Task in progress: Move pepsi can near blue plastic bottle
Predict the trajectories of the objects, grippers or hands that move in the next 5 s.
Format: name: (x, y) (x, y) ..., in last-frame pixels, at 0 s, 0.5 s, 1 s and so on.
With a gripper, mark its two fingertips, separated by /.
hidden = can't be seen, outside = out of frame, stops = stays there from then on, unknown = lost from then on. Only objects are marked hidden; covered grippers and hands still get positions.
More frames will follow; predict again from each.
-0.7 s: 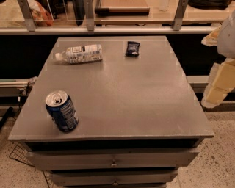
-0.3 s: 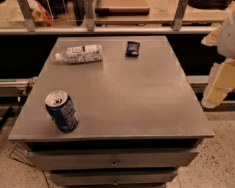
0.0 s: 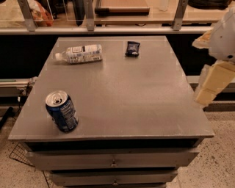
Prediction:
blue pepsi can: (62, 112) (62, 112) (62, 112) (62, 112) (62, 112) (62, 112) (62, 112) (62, 112) (62, 112) (60, 113) (73, 104)
robot gripper: (198, 105)/(193, 44) (148, 112)/(150, 58) (114, 118)/(122, 65) (87, 122)/(100, 71) (61, 127)/(79, 76) (60, 128)/(79, 78) (59, 130)/(80, 80) (56, 131)/(78, 82) (49, 129)/(69, 85) (42, 120)/(55, 95) (56, 108)/(68, 86)

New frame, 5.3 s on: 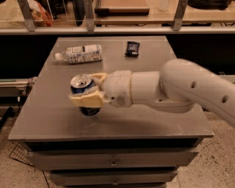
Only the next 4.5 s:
blue pepsi can: (86, 95) (119, 64) (122, 52) (111, 50) (106, 49) (105, 48) (106, 47) (106, 49) (103, 51) (103, 51)
robot gripper: (70, 98)/(83, 77) (104, 65)/(116, 45) (109, 53)/(120, 35) (98, 49)/(109, 35) (94, 47)/(104, 36) (94, 46)/(103, 36) (95, 45)/(104, 36) (95, 49)/(104, 39) (90, 54)/(101, 41) (101, 56)/(121, 34)

